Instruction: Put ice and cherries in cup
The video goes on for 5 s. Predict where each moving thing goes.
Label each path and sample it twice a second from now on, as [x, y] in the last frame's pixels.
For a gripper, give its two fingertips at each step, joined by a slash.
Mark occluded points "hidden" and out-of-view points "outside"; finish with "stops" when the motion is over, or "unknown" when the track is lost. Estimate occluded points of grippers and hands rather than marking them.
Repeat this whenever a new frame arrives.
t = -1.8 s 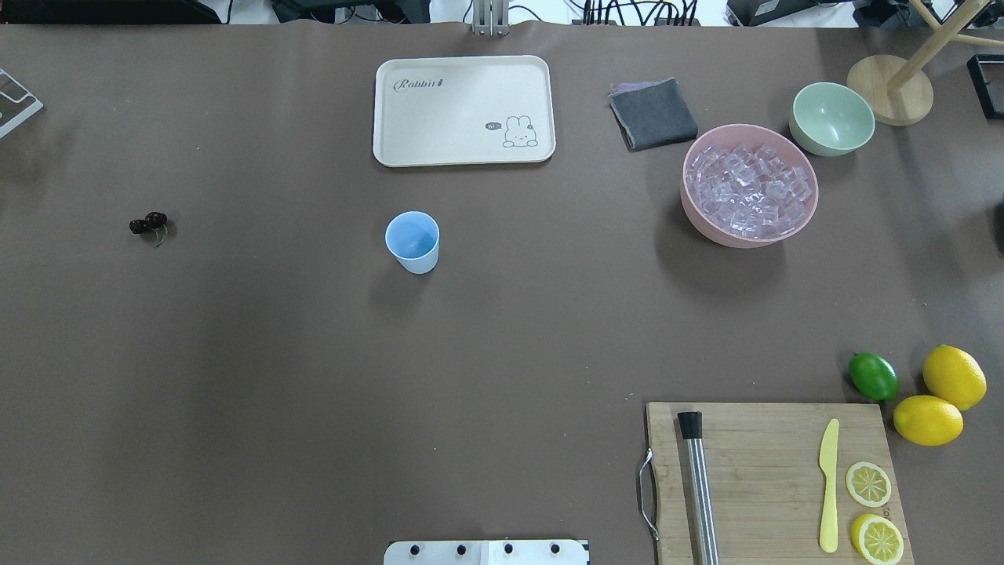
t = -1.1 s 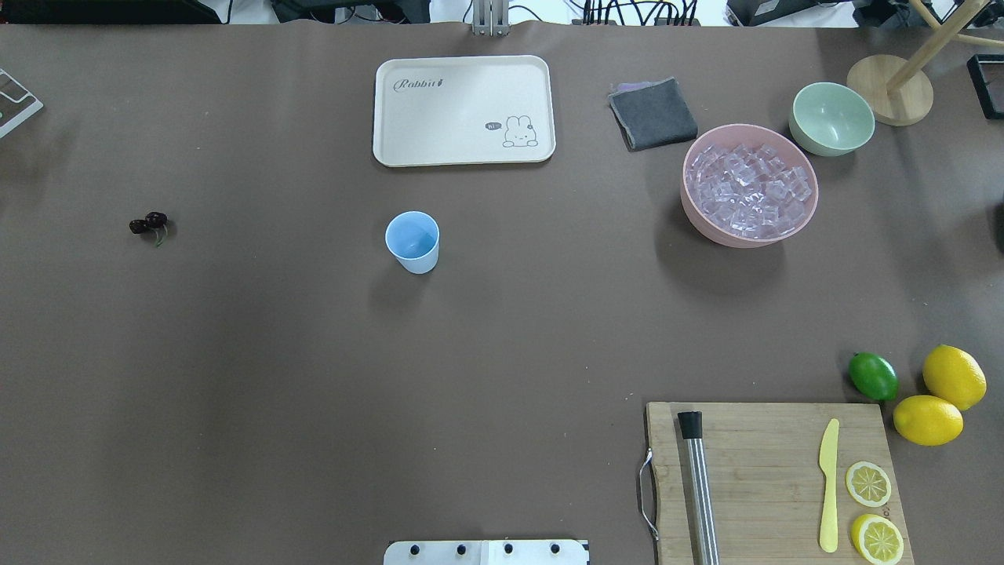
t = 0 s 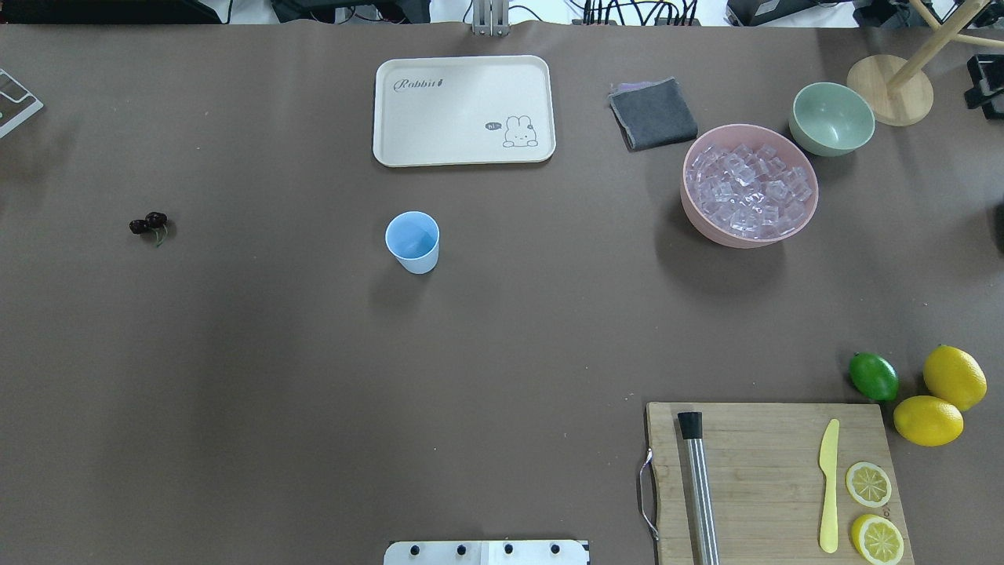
clear ice cube: [750, 215] [750, 215] [750, 215] [750, 215] [750, 215] [750, 218] [750, 218] [750, 208] [715, 189] [612, 182] hidden
robot's left gripper: outside outside outside outside outside outside outside outside outside outside outside/[14, 141]
robot's right gripper: [958, 102]/outside [805, 133]/[866, 127] [744, 182]/[798, 177] [721, 206]/[775, 206] [720, 217]/[773, 217] [727, 218]/[762, 217] [734, 218]/[754, 217] [739, 207]/[753, 206] [693, 179]/[708, 179] [548, 186]/[563, 186] [439, 191]/[454, 191]

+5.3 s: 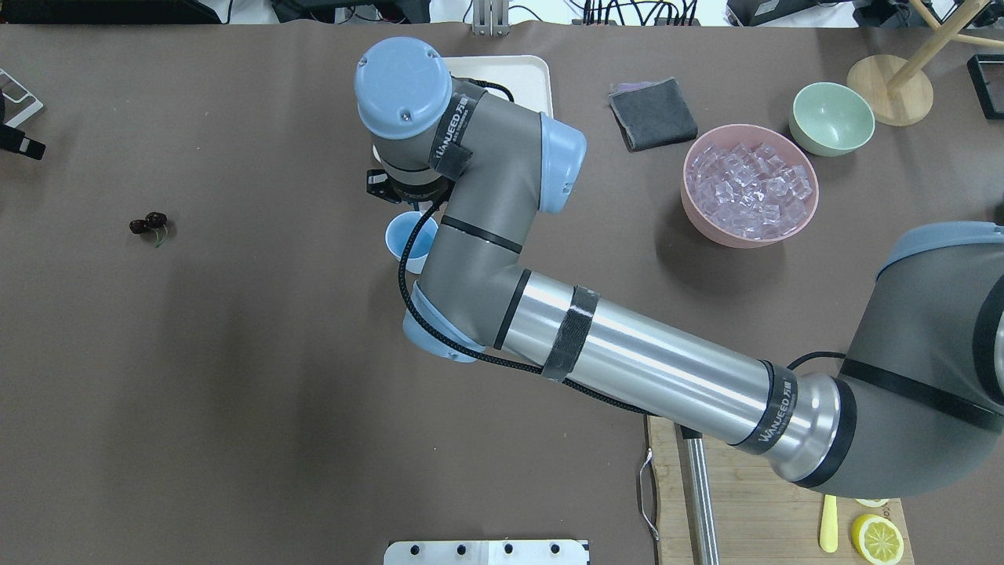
robot's left gripper: outside/[32, 151] outside/[41, 158] outside/[40, 160] outside/[39, 161] outside/[36, 167] outside/[39, 168] outside/[42, 170] stops
robot's right gripper: [420, 205]/[435, 205] [407, 233]/[422, 232] [401, 220]/[440, 218] [546, 146]/[608, 138] [698, 175]/[752, 153] [729, 185]/[778, 158] [720, 193]/[767, 166] [714, 200]/[760, 174] [713, 203]/[754, 180] [725, 198]/[738, 190] [724, 194]/[737, 186]

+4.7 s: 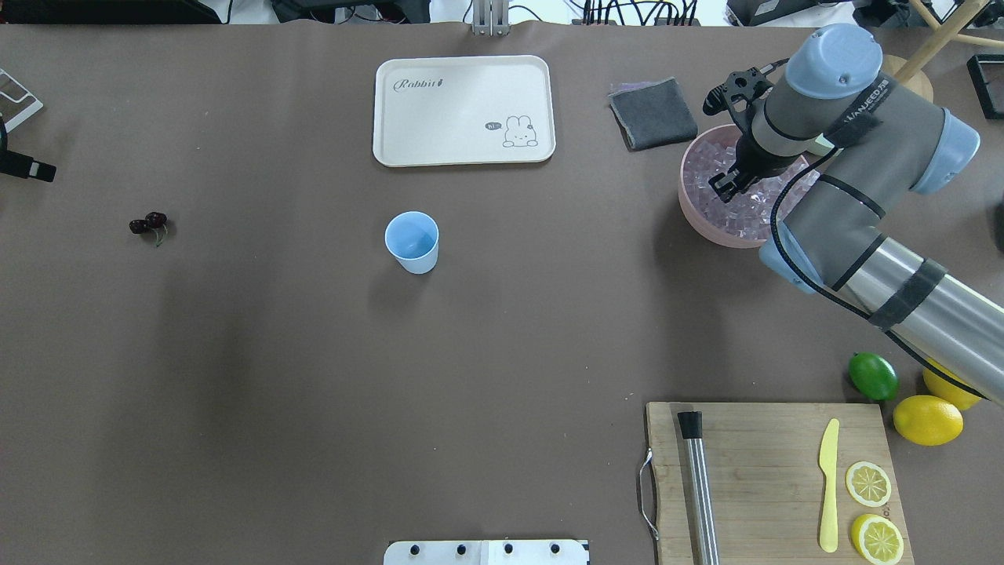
clear ice cube: [723, 193] [704, 187] [685, 182] [631, 183] [448, 210] hidden hidden [419, 243] stops
robot's left gripper: outside/[46, 174] outside/[46, 177] outside/[46, 179] outside/[47, 181] outside/[46, 183] outside/[45, 183] outside/[45, 183] outside/[46, 183] outside/[41, 188] stops
robot's right gripper: [724, 197]/[737, 189] [724, 189]/[737, 181] [686, 178]/[701, 172] [553, 186]/[570, 183] [435, 209]/[454, 207] [407, 223]/[425, 221] [398, 234]/[423, 231] [414, 177]/[478, 175] [617, 107]/[683, 121] [763, 140]/[820, 156] [792, 161]/[847, 175]

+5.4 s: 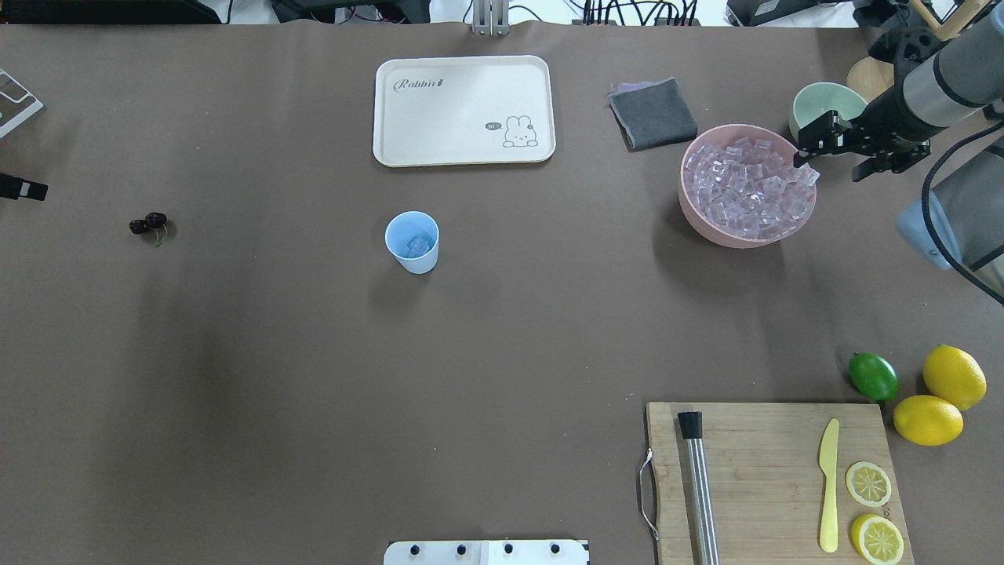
clear ice cube: [806, 176] [806, 176] [806, 176] [806, 176] [806, 176] [806, 176] [806, 176] [804, 178] [803, 176] [797, 163] [678, 161]
robot's right gripper: [797, 163]/[851, 175] [794, 167]/[848, 176] [786, 169]/[835, 177] [787, 171]/[826, 177] [784, 169]/[822, 174] [785, 169]/[817, 174] [789, 170]/[812, 174] [790, 171]/[810, 174] [794, 170]/[806, 172] [795, 154]/[808, 156] [716, 134]/[731, 137]

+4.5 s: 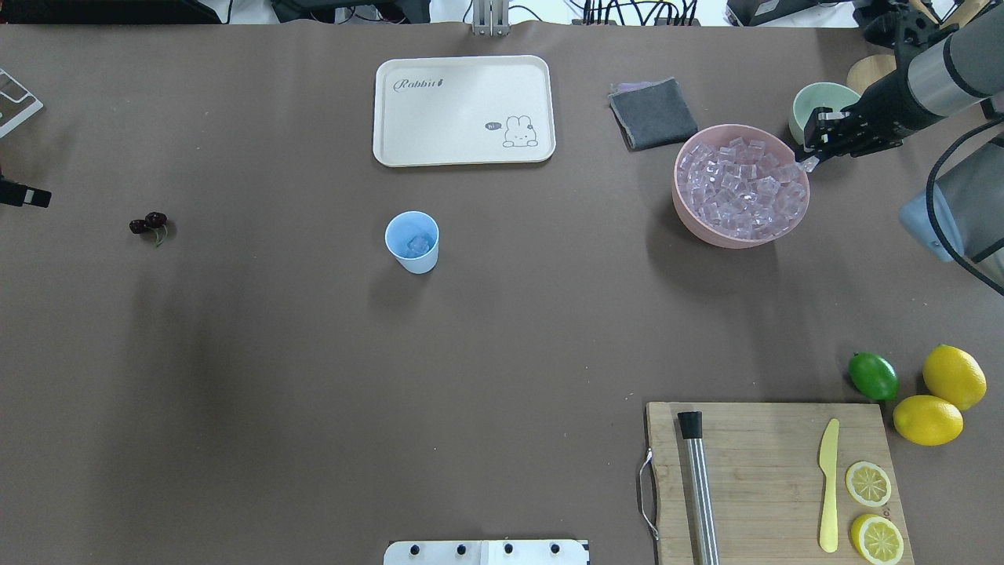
clear ice cube: [808, 163] [689, 161] [576, 159] hidden hidden hidden hidden hidden hidden [405, 248] [405, 248]
robot's left gripper: outside/[41, 199] outside/[45, 196] [8, 176]/[52, 193] [15, 176]/[59, 192] [15, 178]/[60, 193] [16, 179]/[60, 194] [14, 181]/[59, 196] [14, 181]/[59, 197] [36, 182]/[80, 196] [104, 198]/[151, 210] [112, 206]/[160, 217]
robot's right gripper: [796, 156]/[808, 158] [732, 133]/[746, 136] [553, 161]/[569, 165] [431, 200]/[447, 204] [417, 205]/[433, 208] [416, 209]/[431, 211] [410, 213]/[424, 215] [402, 217]/[418, 219] [387, 205]/[433, 213] [511, 124]/[577, 133] [803, 86]/[865, 82]

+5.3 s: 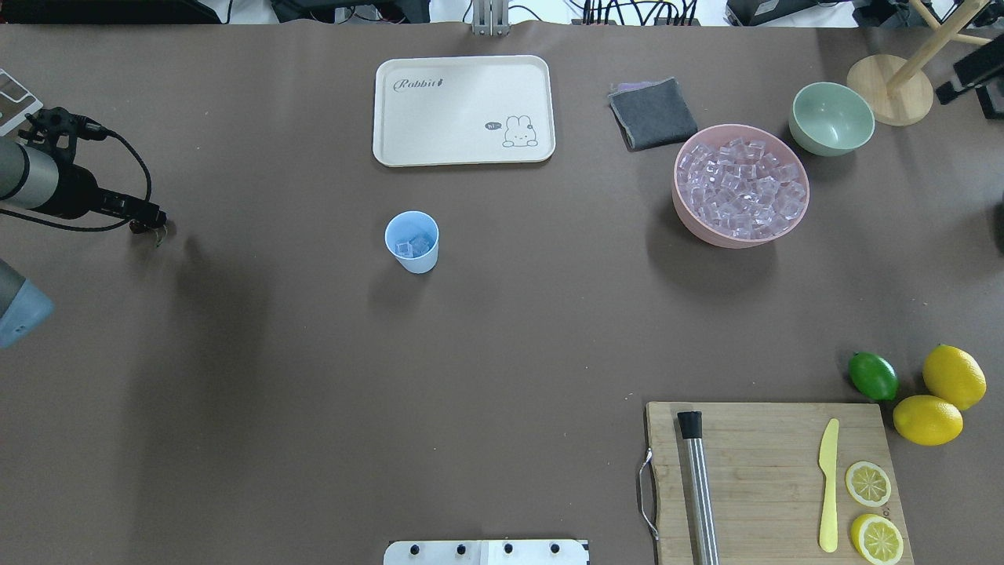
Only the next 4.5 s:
pair of dark cherries: [149, 224] [149, 226] [154, 231] [179, 210] [244, 168] [354, 179] [397, 197] [409, 212] [409, 218] [415, 233]
robot's left gripper: [109, 209]/[157, 219] [122, 215]/[168, 225] [141, 221]/[167, 226] [154, 211]/[166, 213] [223, 155]/[236, 157] [355, 158]/[369, 159] [396, 183]/[410, 184] [404, 196]/[418, 197] [405, 201]/[418, 202] [402, 206]/[424, 208]
robot's right gripper: [944, 98]/[1001, 91] outside outside outside outside outside outside outside outside outside

